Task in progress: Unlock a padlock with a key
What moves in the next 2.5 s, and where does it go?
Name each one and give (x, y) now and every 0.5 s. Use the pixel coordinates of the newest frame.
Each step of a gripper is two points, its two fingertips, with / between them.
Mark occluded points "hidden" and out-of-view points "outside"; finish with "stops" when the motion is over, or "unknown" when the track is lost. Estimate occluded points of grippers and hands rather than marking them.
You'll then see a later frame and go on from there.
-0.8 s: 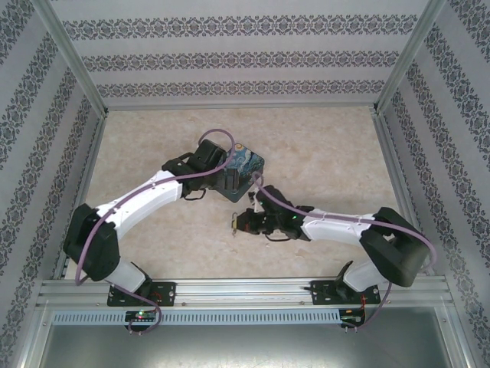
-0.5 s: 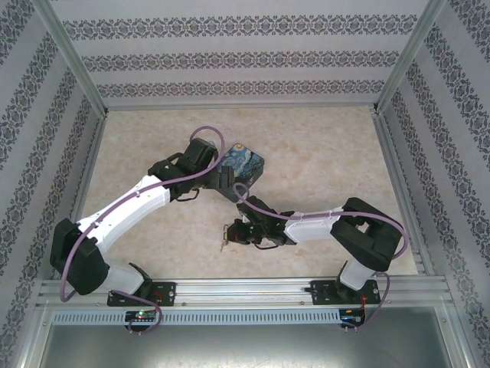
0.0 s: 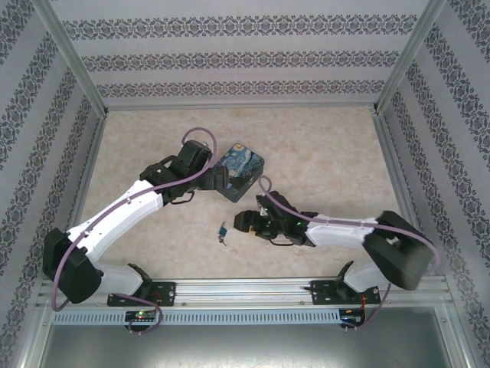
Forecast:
robot's left gripper: (194, 175)/(222, 175) (156, 169)/(188, 168) (126, 172)/(156, 168) (134, 178)/(161, 173) (144, 173)/(170, 172) (145, 173)/(171, 172)
robot's right gripper: (233, 223)/(247, 228) (287, 178)/(306, 188) (319, 166)/(346, 175) (328, 167)/(355, 173) (321, 165)/(348, 168) (318, 165)/(344, 166)

